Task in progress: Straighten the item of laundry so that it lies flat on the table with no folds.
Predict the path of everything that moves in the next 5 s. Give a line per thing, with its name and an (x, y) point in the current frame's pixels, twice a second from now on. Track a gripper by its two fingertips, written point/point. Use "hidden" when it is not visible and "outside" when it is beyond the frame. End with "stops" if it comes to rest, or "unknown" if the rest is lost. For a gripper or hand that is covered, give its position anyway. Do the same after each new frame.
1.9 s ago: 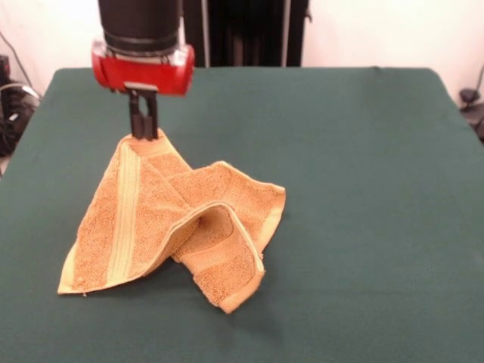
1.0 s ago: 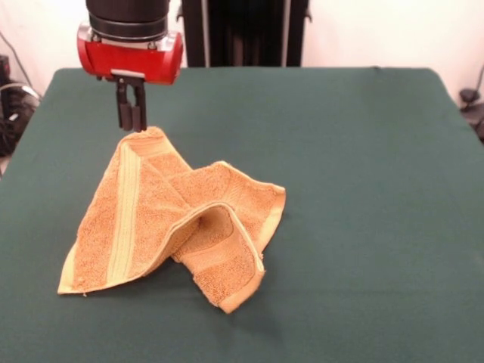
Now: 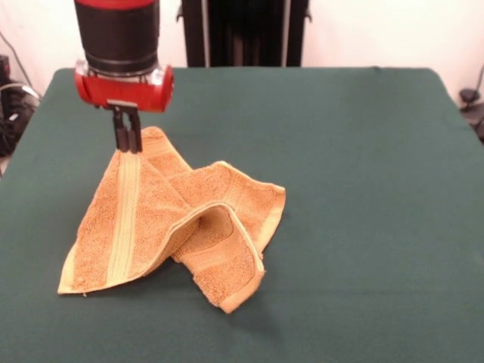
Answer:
orange towel: (172, 221) (172, 221) (172, 221) (172, 221) (176, 225) (177, 230) stops
gripper: (134, 152)/(134, 152) (155, 167)/(155, 167) (162, 170)/(162, 170) (167, 171)/(167, 171) (187, 187)/(187, 187) (196, 210)/(196, 210) stops

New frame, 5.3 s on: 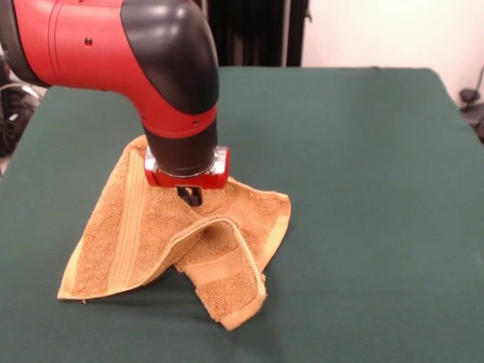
gripper: (195, 210)/(195, 210) (195, 210)/(194, 210) (195, 210)/(194, 210) (195, 210)/(194, 210) (194, 210)/(194, 210) (195, 210)/(194, 210) (195, 209)/(194, 209) (195, 209)/(194, 209) (195, 209)/(194, 209) (195, 205)/(194, 205) (186, 183)/(177, 183)

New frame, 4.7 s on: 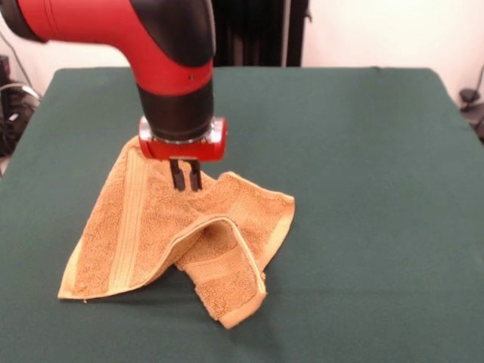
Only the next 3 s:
orange towel: (177, 232) (177, 233) (177, 233) (177, 233) (172, 239) stops
gripper: (194, 193)/(191, 193) (190, 182)/(164, 180) (189, 182)/(158, 180) (187, 195)/(155, 193) (175, 242)/(144, 239) stops

